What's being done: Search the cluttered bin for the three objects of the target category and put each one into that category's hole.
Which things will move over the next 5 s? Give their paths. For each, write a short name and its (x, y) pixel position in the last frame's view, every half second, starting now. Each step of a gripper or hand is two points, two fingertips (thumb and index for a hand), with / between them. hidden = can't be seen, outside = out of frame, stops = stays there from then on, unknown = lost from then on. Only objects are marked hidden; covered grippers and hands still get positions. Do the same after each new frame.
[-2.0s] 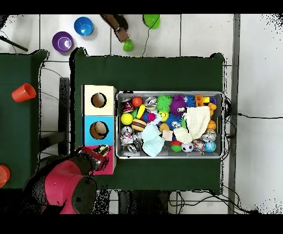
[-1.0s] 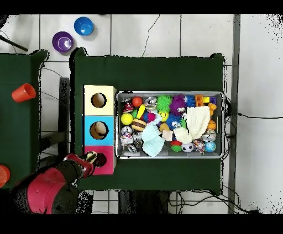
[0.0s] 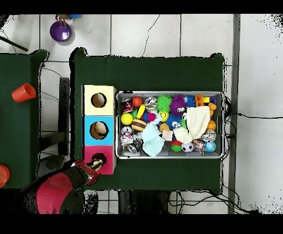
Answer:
purple bowl: (61, 31) (23, 32) (1, 55) (0, 87) stops
blue bowl: (74, 15) (39, 15) (11, 23) (1, 34) hidden hidden hidden hidden hidden hidden hidden
gripper: (101, 161)/(101, 161) (104, 162)/(104, 162) (105, 161)/(105, 161) (102, 158)/(109, 163) (103, 158)/(110, 164) (108, 154)/(115, 160) (152, 136)/(160, 142) (171, 141)/(180, 145) (162, 143)/(171, 147) (160, 143)/(169, 146) (159, 142)/(168, 144)

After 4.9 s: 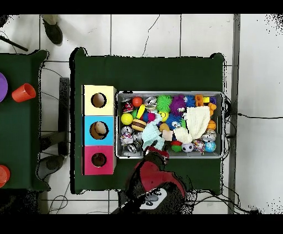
light blue cloth: (153, 137) (153, 137) (153, 137) (153, 135) (154, 133) (154, 132) stops
gripper: (159, 142)/(168, 144) (159, 140)/(168, 143) (160, 138)/(168, 140) (161, 138)/(169, 140) (163, 133)/(171, 135) (163, 128)/(171, 130) (161, 126)/(169, 127) (161, 123)/(169, 124) (165, 128)/(174, 130) stops

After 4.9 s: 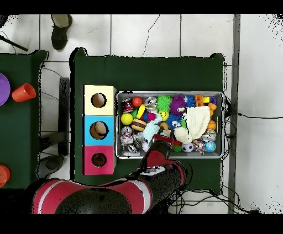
tan plush toy: (164, 128) (164, 127) (164, 127) (164, 125) (164, 123) (163, 122) (164, 123) (165, 125) hidden hidden hidden
gripper: (165, 128)/(173, 130) (165, 127)/(173, 129) (165, 127)/(173, 129) (165, 123)/(173, 125) (163, 118)/(171, 119) (166, 116)/(166, 117) (166, 117)/(166, 117) (170, 119)/(170, 119) (178, 118)/(178, 118) (174, 115)/(177, 116) (168, 113)/(176, 115)

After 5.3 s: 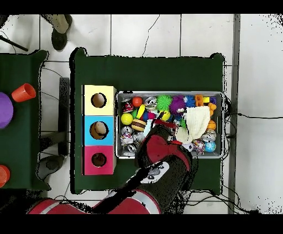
tan plush toy: hidden (165, 126) (165, 126) (163, 127) (163, 128) (164, 130) (164, 132) (163, 139) (164, 144) (163, 150) (157, 156)
light blue cloth: (153, 128) (152, 128) (152, 128) (151, 129) (151, 129) (151, 130) (151, 131) (150, 133) (150, 135) (150, 136) (150, 137)
purple bowl: (2, 110) (1, 142) (1, 149) stops
green cup: hidden hidden hidden (23, 22) (0, 105) hidden hidden hidden hidden hidden hidden
orange cup: (24, 93) (24, 94) (14, 112) (12, 117) stops
human hand: outside (29, 88)/(21, 101) (15, 103)/(7, 113) (11, 36)/(15, 47) outside outside outside outside outside outside outside
gripper: (167, 113)/(175, 115) (165, 117)/(173, 120) (165, 119)/(172, 123) (162, 122)/(169, 126) (163, 123)/(167, 126) (165, 127)/(165, 127) (165, 129)/(165, 129) (162, 138)/(162, 138) (164, 141)/(164, 141) (165, 147)/(165, 147) (156, 154)/(156, 154)

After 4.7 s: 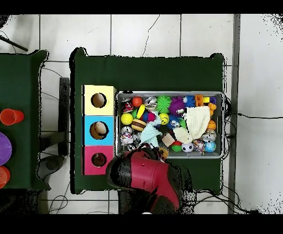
tan plush toy: (162, 153) (153, 158) (147, 155) (138, 148) (124, 142) (112, 141) (100, 144) (91, 149) (94, 156) (101, 165) (108, 167)
gripper: (162, 150)/(162, 150) (151, 155)/(151, 155) (145, 152)/(145, 152) (136, 144)/(136, 144) (121, 139)/(121, 139) (110, 137)/(110, 137) (96, 142)/(96, 142) (88, 146)/(88, 146) (92, 152)/(92, 152) (101, 162)/(101, 162) (109, 165)/(109, 165)

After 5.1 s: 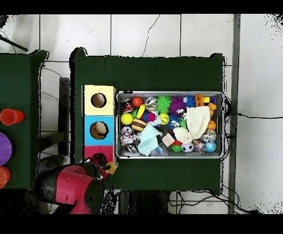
tan plush toy: (110, 168) (111, 166) (109, 164) (109, 166) (108, 168) (105, 163) (104, 159) (102, 157) (100, 158) (97, 159) (96, 158)
gripper: (109, 165)/(109, 165) (111, 162)/(111, 162) (109, 159)/(109, 159) (109, 161)/(109, 161) (108, 163)/(108, 163) (105, 158)/(105, 158) (102, 152)/(102, 152) (102, 152)/(102, 152) (100, 153)/(100, 153) (96, 154)/(96, 154) (94, 154)/(94, 154)

